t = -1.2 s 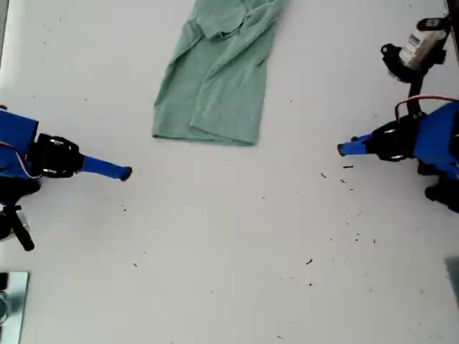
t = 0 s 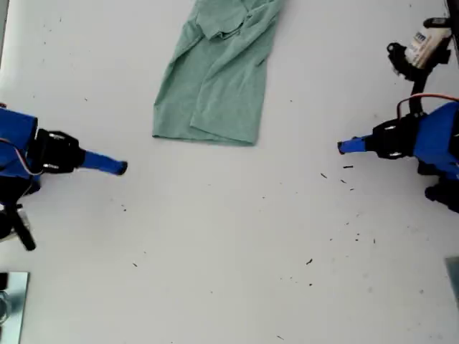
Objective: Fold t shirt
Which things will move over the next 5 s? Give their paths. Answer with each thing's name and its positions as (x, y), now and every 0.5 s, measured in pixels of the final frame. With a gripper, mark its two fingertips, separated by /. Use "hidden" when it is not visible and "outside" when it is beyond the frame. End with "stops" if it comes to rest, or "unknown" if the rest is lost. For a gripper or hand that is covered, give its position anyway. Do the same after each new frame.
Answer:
green t-shirt: (219, 69) (219, 69) (219, 69) (219, 69) (216, 70) (215, 72) (219, 76) stops
robot's left gripper: (122, 174)/(123, 174) (107, 163)/(107, 163) (128, 114)/(148, 115) (144, 113)/(165, 116) (159, 132)/(160, 132) (160, 119)/(160, 119) (191, 126)/(191, 126) (221, 168)/(242, 178) (161, 114)/(180, 116) (119, 158)/(130, 156) (168, 154)/(192, 156)
robot's right gripper: (354, 145)/(346, 147) (353, 148)/(351, 148) (352, 150)/(350, 150) (352, 152)/(350, 152) (352, 152)/(350, 152) (352, 152)/(350, 152) (352, 152)/(350, 152) (352, 152)/(350, 152) (351, 152)/(345, 152) (352, 150)/(350, 150) (324, 147)/(304, 148)

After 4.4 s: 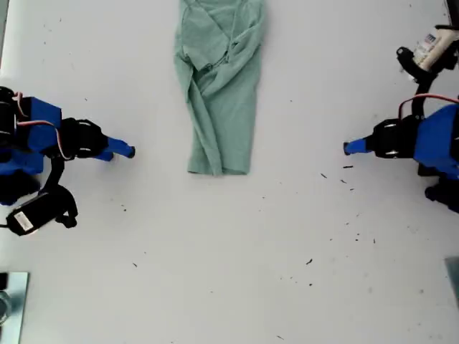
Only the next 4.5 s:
green t-shirt: (219, 78) (219, 78) (219, 78) (219, 78) (223, 105) (231, 148) (233, 133) (235, 118) (235, 113) (235, 113)
robot's left gripper: (120, 157)/(133, 154) (152, 155)/(174, 155) (187, 160)/(211, 164) (190, 164)/(200, 166) (210, 183)/(210, 183) (190, 278)/(190, 278) (215, 153)/(215, 153) (207, 71)/(207, 71) (181, 73)/(193, 72) (132, 139)/(135, 138)
robot's right gripper: (352, 150)/(350, 150) (339, 147)/(323, 147) (269, 153)/(245, 159) (243, 151)/(225, 157) (249, 168)/(247, 169) (284, 254)/(282, 255) (249, 144)/(248, 144) (252, 74)/(250, 74) (311, 17)/(289, 11) (351, 129)/(338, 129)

